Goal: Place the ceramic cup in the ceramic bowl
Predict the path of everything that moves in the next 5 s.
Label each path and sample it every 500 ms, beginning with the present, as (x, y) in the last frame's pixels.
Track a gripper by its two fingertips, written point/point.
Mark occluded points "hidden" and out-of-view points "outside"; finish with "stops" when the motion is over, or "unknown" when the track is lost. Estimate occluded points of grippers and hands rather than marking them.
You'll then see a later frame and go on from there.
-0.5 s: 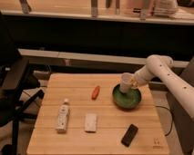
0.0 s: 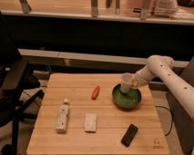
robot's right gripper: (133, 88)/(131, 86) (133, 87)/(131, 86) (133, 87)/(131, 86) (132, 87)/(131, 86) (133, 87)/(131, 86) (132, 88)/(131, 86) (133, 88)/(130, 85) (134, 89)/(129, 83) (133, 88)/(129, 83) stops

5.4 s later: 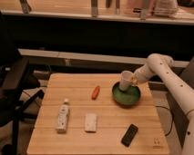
robot's right gripper: (132, 86)/(130, 82) (132, 86)/(130, 82) (133, 85)/(130, 82) (132, 85)/(130, 81) (132, 84)/(130, 81) (133, 85)/(129, 81) (132, 85)/(129, 81) (132, 84)/(129, 80) (132, 84)/(129, 80) (133, 85)/(129, 80) (133, 85)/(128, 79)

